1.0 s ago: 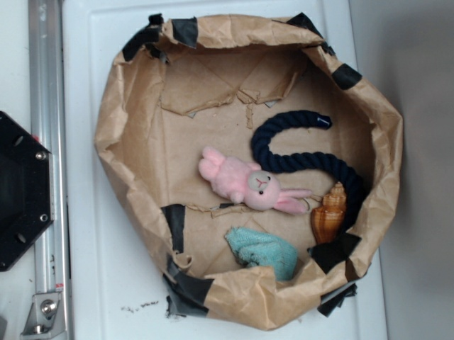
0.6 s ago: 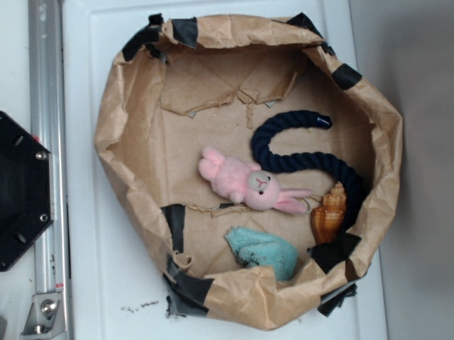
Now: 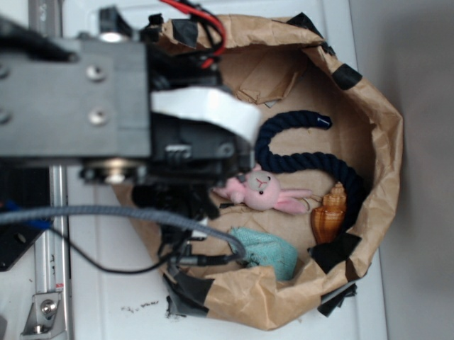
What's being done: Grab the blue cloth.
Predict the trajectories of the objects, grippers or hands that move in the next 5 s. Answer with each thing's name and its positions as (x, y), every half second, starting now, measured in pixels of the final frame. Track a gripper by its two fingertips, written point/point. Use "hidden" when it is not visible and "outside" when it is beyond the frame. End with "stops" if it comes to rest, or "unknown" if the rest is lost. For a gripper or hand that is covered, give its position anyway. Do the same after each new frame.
light blue cloth: (264, 254) (264, 254) (263, 256) (261, 261) (257, 268) (255, 271) (254, 271) (259, 260) (270, 242) (270, 242) (269, 248)
pink plush bunny: (248, 184) (248, 184) (248, 184) hidden (248, 184) hidden hidden hidden (241, 162) stops
robot's right gripper: (201, 130)/(197, 217) (257, 149)/(220, 220) (283, 177)/(241, 235) (285, 214)/(235, 264) (279, 267)/(221, 308) (283, 282)/(230, 318) (282, 264)/(245, 293) (284, 233)/(260, 262) (272, 174)/(256, 201) (266, 175)/(248, 205) (299, 217)/(258, 266)

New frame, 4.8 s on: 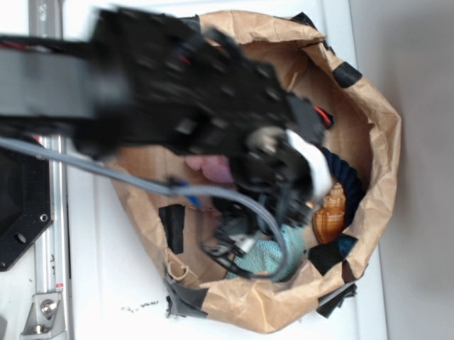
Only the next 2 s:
light blue cloth: (270, 242) (268, 253) (269, 247) (276, 248) (280, 226)
robot's right gripper: (289, 197)/(256, 242) (304, 243)/(262, 288) (289, 239)/(265, 267) (286, 225)/(274, 242) (267, 201)/(257, 219)

